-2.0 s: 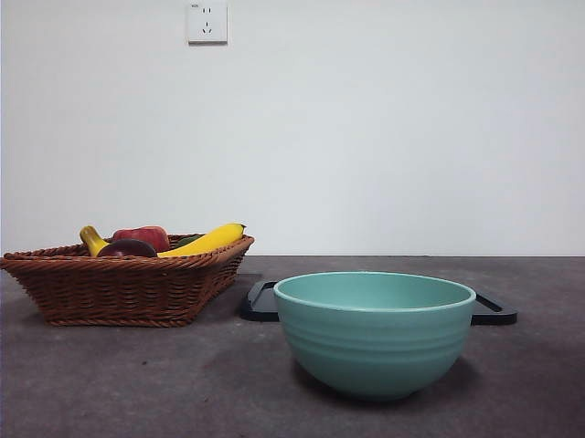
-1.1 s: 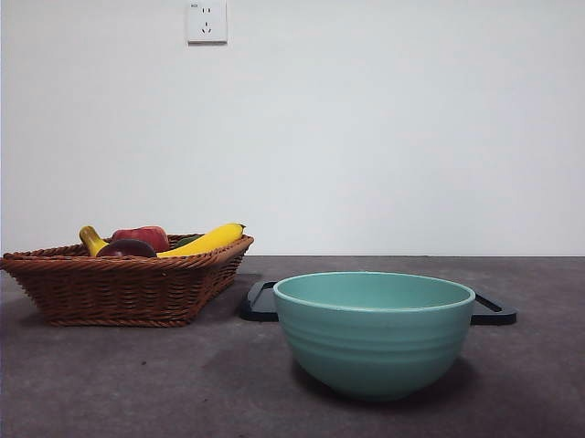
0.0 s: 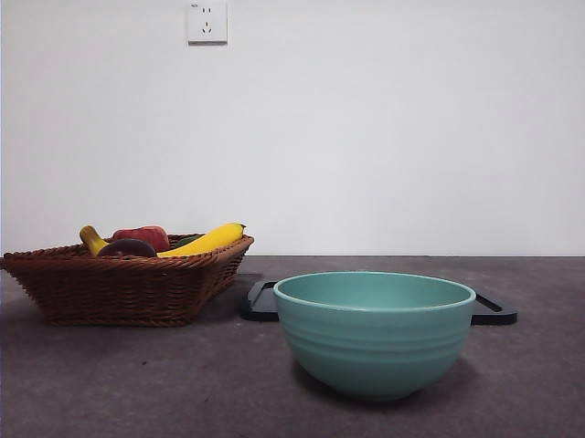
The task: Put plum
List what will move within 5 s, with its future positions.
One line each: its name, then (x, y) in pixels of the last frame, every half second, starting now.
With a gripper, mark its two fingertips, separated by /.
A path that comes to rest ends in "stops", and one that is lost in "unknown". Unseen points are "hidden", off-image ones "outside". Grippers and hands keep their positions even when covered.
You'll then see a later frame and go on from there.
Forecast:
dark purple plum: (127, 266) (127, 266) (127, 266) (127, 266) (127, 266) (127, 266) (127, 266) (130, 257) (186, 109) (321, 107) (362, 266)
left gripper: outside outside outside outside (52, 138)/(125, 110) (87, 215)/(158, 205) (97, 261)/(160, 261) (106, 261)/(155, 262) (165, 120)/(212, 121) (296, 129)/(351, 120) (346, 279)/(389, 292)

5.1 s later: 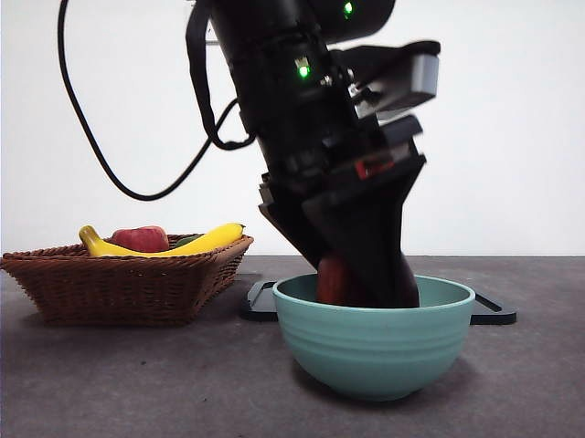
dark purple plum: (367, 286) (370, 310) (370, 316) (370, 316) (370, 316) (370, 316) (370, 316) (370, 316) (367, 314) (350, 248) (359, 226)
teal bowl: (374, 334) (374, 334) (374, 334) (374, 334) (374, 334) (374, 334) (374, 334) (374, 334) (372, 333) (351, 262) (359, 239)
left gripper: (352, 297)/(393, 313) (351, 317)/(399, 338) (356, 237)/(413, 242) (292, 108)/(346, 83) outside (62, 73)/(82, 0) (64, 71)/(86, 0) (75, 66)/(95, 0) stops
right gripper: outside outside outside outside outside outside outside (429, 222)/(487, 251) (421, 294)/(447, 300) (400, 252)/(414, 252) (403, 227)/(416, 231)

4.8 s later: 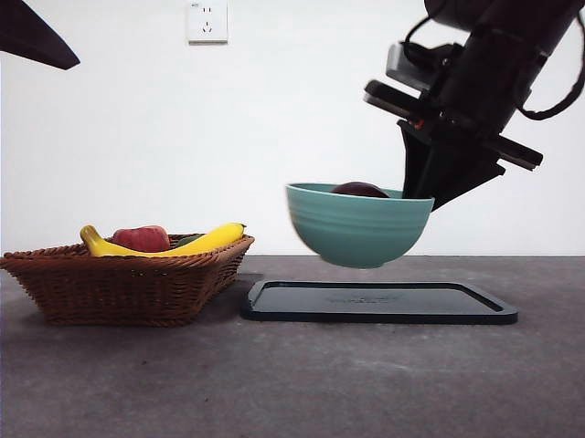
dark purple plum: (359, 211) (359, 244) (358, 266) stops
teal bowl: (359, 224) (358, 256) (357, 276) stops
left gripper: (75, 66)/(95, 0) (75, 66)/(95, 0) (75, 66)/(95, 0) (76, 65)/(96, 0) (82, 62)/(101, 0) (90, 58)/(108, 0) (94, 55)/(112, 0) (114, 43)/(132, 0) (221, 22)/(251, 0) (302, 129)/(352, 101) (335, 207)/(387, 197)
right gripper: (407, 213)/(418, 215) (398, 244)/(414, 251) (398, 204)/(421, 213) (409, 104)/(436, 114) outside (519, 17)/(547, 47) (540, 15)/(567, 48) (539, 14)/(567, 47) (537, 8)/(563, 44) (537, 8)/(563, 44) (549, 17)/(575, 53)

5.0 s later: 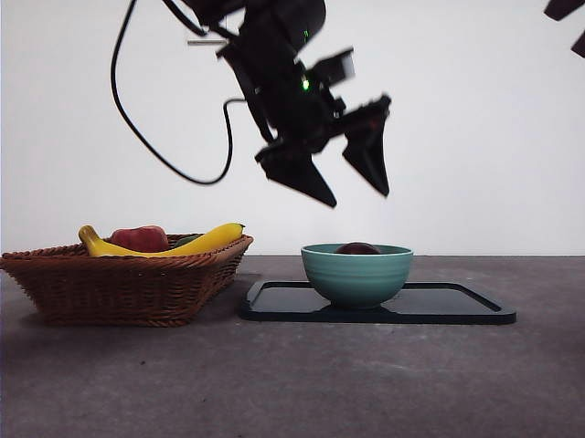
dark purple plum: (358, 266) (358, 266) (358, 266) (358, 266) (344, 191) (335, 141) hidden (156, 69) (130, 205) (130, 259) (129, 266)
left gripper: (335, 205)/(387, 195) (345, 235)/(397, 229) (343, 252)/(390, 249) (341, 265)/(384, 264) (328, 189)/(369, 183) (319, 139)/(358, 129) outside outside (112, 195)/(159, 199) (116, 247)/(160, 259) (116, 248)/(163, 256)
right gripper: (548, 16)/(575, 53) (553, 19)/(580, 55) (553, 19)/(580, 55) (553, 19)/(580, 55) (553, 20)/(580, 55) (550, 18)/(577, 54) (546, 16)/(572, 51) (546, 16)/(572, 51) (541, 12)/(568, 48) (536, 7)/(561, 43) (536, 7)/(561, 43)

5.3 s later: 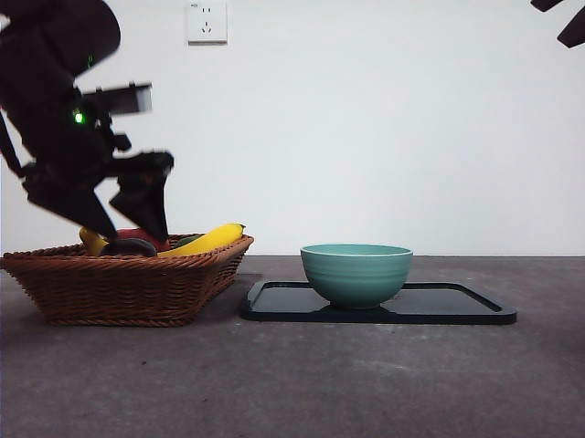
teal bowl: (357, 276) (357, 276) (357, 276) (357, 276) (357, 276) (357, 276) (357, 276) (356, 272) (360, 222) (378, 116) (386, 169)
left gripper: (115, 239)/(165, 242) (116, 111)/(163, 90) (86, 75)/(120, 3) (82, 77)/(115, 1) stops
right gripper: (536, 7)/(561, 43) (530, 1)/(553, 36) (528, 0)/(550, 34) (524, 0)/(551, 36) (441, 67)/(488, 91) (408, 172)/(448, 184) (390, 243)/(421, 251) (392, 256)/(407, 260) (402, 207)/(410, 209) (427, 103)/(435, 107) (437, 148)/(448, 150)

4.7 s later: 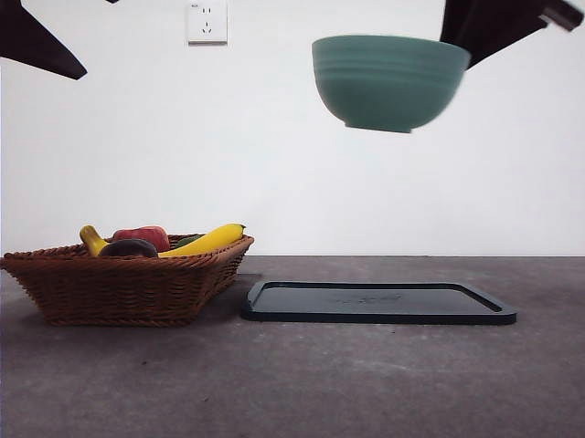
teal bowl: (389, 82) (383, 224) (379, 322) (378, 335) stops
left gripper: (83, 76)/(116, 1) (83, 76)/(116, 1) (82, 77)/(115, 1) (82, 77)/(115, 1) (82, 77)/(115, 1) (81, 77)/(114, 1) (86, 66)/(109, 15) (95, 46)/(102, 36) (95, 46)/(102, 36) outside outside
right gripper: (442, 68)/(453, 73) (434, 198)/(445, 199) (424, 286)/(446, 284) (407, 244)/(449, 247) (410, 95)/(454, 123) (450, 0)/(488, 46) (470, 4)/(495, 34) (476, 11)/(484, 20) stops

